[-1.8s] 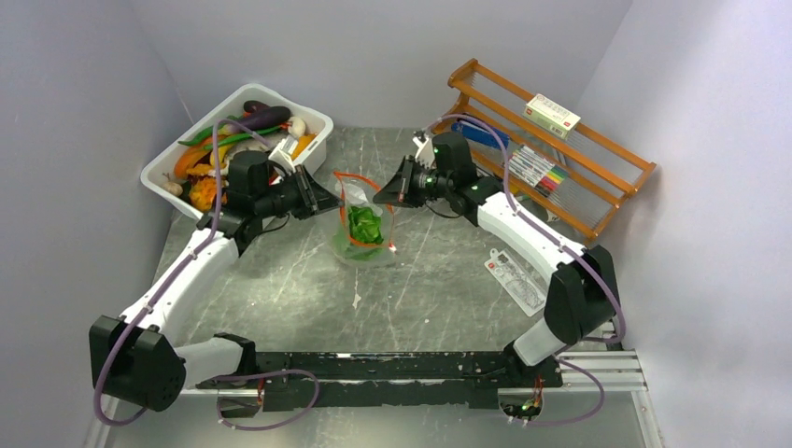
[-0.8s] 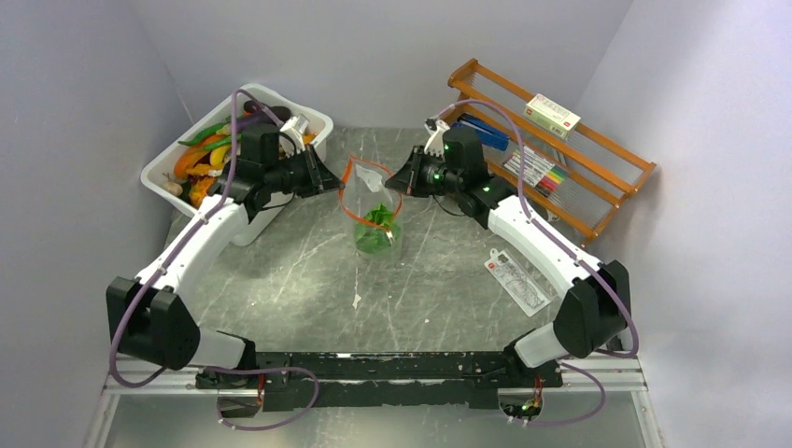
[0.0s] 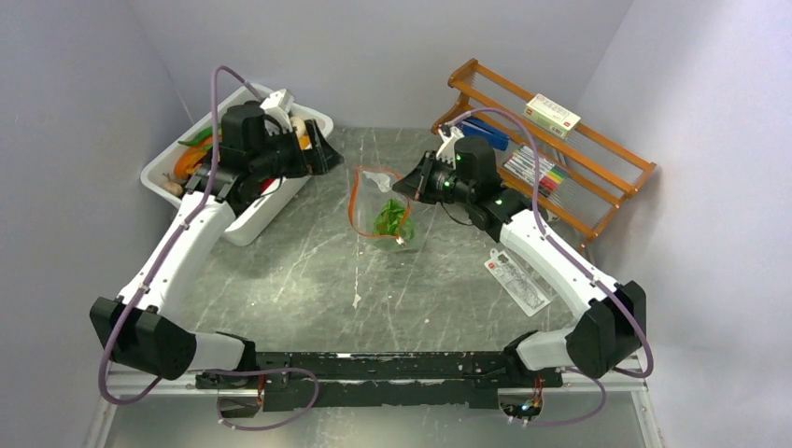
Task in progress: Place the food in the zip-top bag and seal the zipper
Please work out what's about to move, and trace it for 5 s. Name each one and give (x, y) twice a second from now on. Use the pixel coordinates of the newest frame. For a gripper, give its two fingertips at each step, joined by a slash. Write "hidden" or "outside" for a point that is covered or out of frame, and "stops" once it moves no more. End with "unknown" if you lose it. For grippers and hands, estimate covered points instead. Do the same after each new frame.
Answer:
dark purple round fruit: hidden (264, 166) (264, 166) (264, 166) (264, 166) (264, 165) (259, 152) (274, 160) (309, 175) (346, 185) (368, 192)
robot's left gripper: (311, 161)/(343, 158) (242, 159)/(280, 149) (228, 167)/(256, 161) (237, 149)/(266, 148) (246, 161)/(272, 159) (253, 165)/(274, 163) (251, 152)/(273, 149) (263, 160)/(285, 157) (301, 171)/(317, 175) (345, 180)/(354, 189) (368, 188)/(378, 197)

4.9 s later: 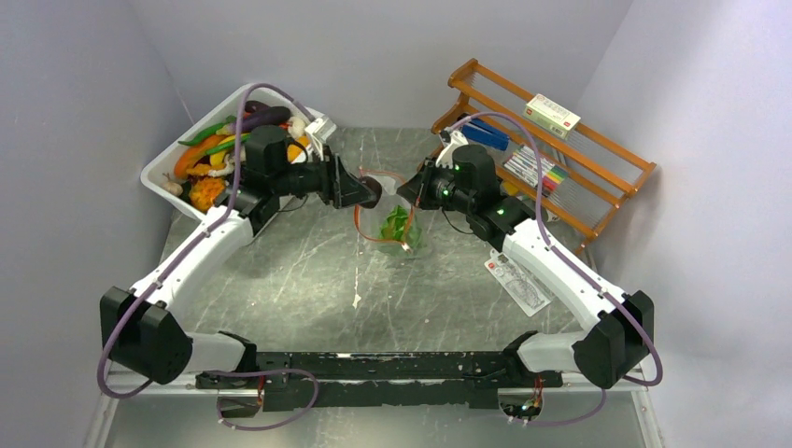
dark purple round fruit: (368, 192) (369, 193) (370, 195) (375, 214) (379, 229) (381, 223) (382, 217) (381, 215) (375, 230) (376, 239) (373, 244)
robot's left gripper: (366, 187)/(376, 195) (365, 191)/(381, 199) (362, 189)/(381, 197) (360, 185)/(381, 193) (338, 172)/(364, 178) (354, 209)/(368, 212) (361, 191)/(363, 191) (366, 189)/(368, 189) (334, 179)/(359, 181) (268, 161)/(303, 156) (227, 167)/(251, 160)
robot's right gripper: (398, 190)/(399, 190) (397, 189)/(398, 189) (395, 189)/(397, 189) (396, 189)/(397, 189) (400, 184)/(401, 185) (397, 160)/(398, 161) (403, 180)/(405, 180) (405, 192)/(407, 193) stops

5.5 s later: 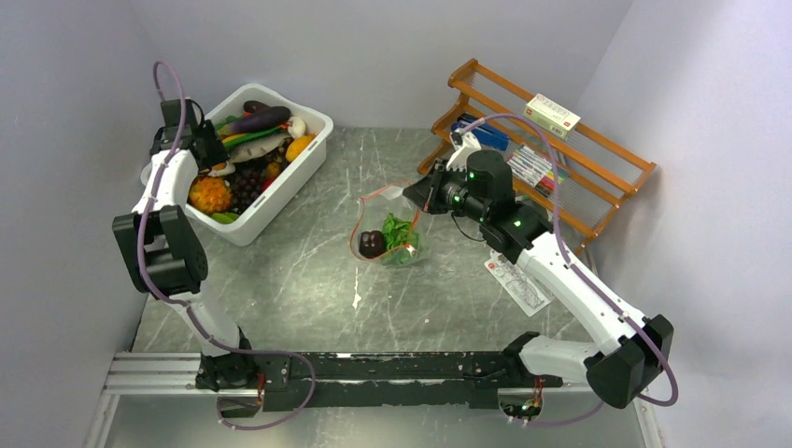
dark purple round fruit: (371, 244) (377, 241) (380, 239) (381, 238) (380, 238) (377, 238) (374, 238) (377, 232) (373, 229) (366, 226) (363, 222)
white oyster mushroom: (222, 171) (222, 172) (222, 173) (222, 173) (222, 172) (230, 155) (294, 163) (346, 189) (372, 196) (378, 206) (379, 211)
robot's left gripper: (207, 165)/(224, 158) (214, 168)/(227, 163) (219, 170)/(233, 166) (226, 176)/(240, 172) (235, 171)/(238, 170) (231, 157)/(234, 156) (289, 165)/(292, 164) (334, 201)/(335, 202) (371, 212)/(372, 213) (381, 208)/(387, 210) (370, 197)/(386, 203)

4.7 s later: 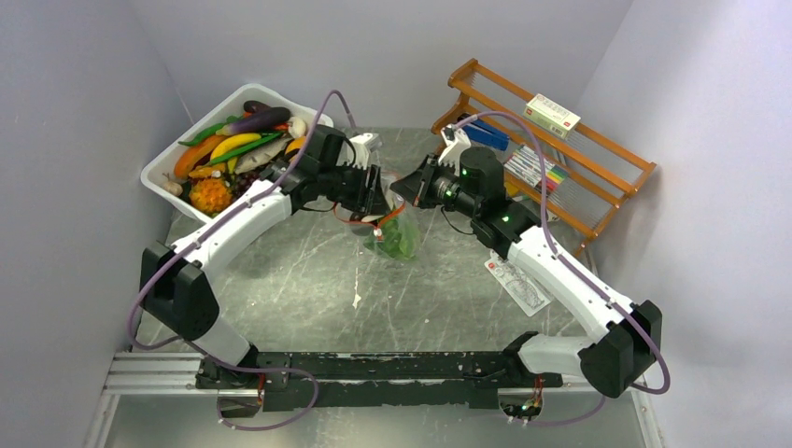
dark purple round fruit: (361, 224) (365, 225) (366, 235) (372, 235) stops
robot's left gripper: (378, 207)/(390, 211) (355, 184)/(383, 194) (286, 155)/(320, 153) (235, 165)/(257, 157) (208, 192)/(228, 179) (188, 179)/(214, 167) (196, 191)/(221, 181) (208, 178)/(230, 169) (223, 170)/(244, 161) (199, 165)/(217, 158) (206, 174)/(216, 164)

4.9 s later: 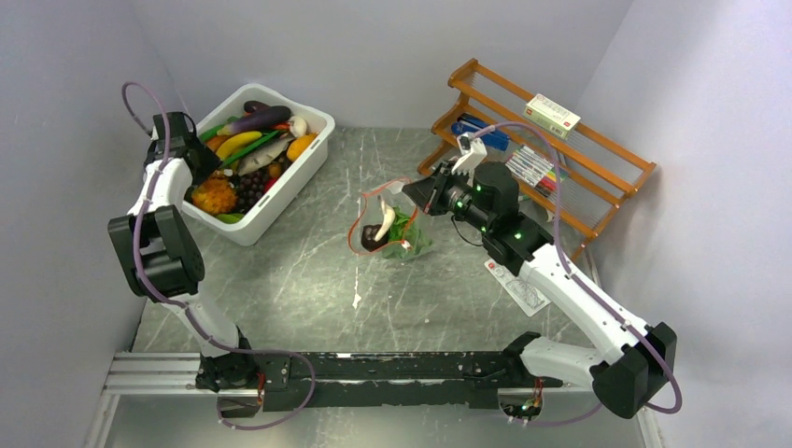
orange knobbly food piece: hidden hidden hidden hidden hidden (253, 158) (314, 187) (354, 203) (367, 205) (380, 208) (382, 212)
robot's left gripper: (207, 177)/(218, 166) (206, 176)/(215, 165) (209, 179)/(216, 172) (213, 173)/(215, 171) (205, 160)/(208, 157) (235, 150)/(238, 149) (301, 176)/(303, 176) (345, 190)/(347, 192) (376, 193)/(378, 196) (380, 186)/(387, 191) (368, 181)/(388, 195)

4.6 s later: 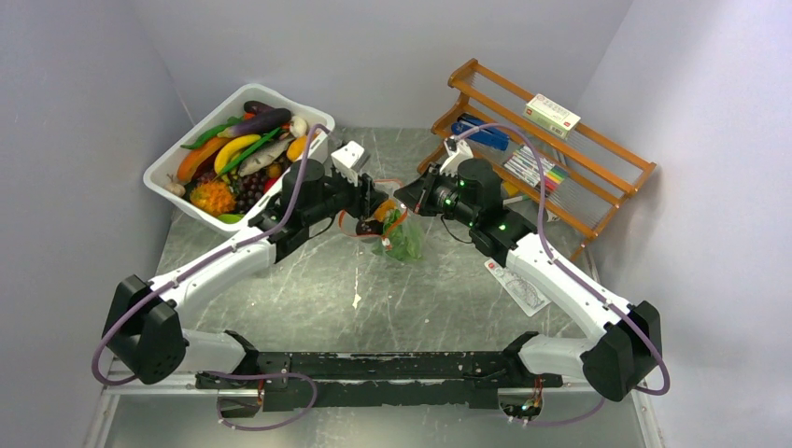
robot's left gripper: (376, 185)/(388, 195) (358, 171)/(389, 190) (302, 138)/(335, 145) (265, 130)/(281, 128) (284, 150)/(300, 147) (287, 141)/(304, 137) (293, 143)/(303, 141) (290, 151)/(308, 147) (293, 150)/(307, 147) (281, 147)/(297, 145) (274, 141)/(290, 139)

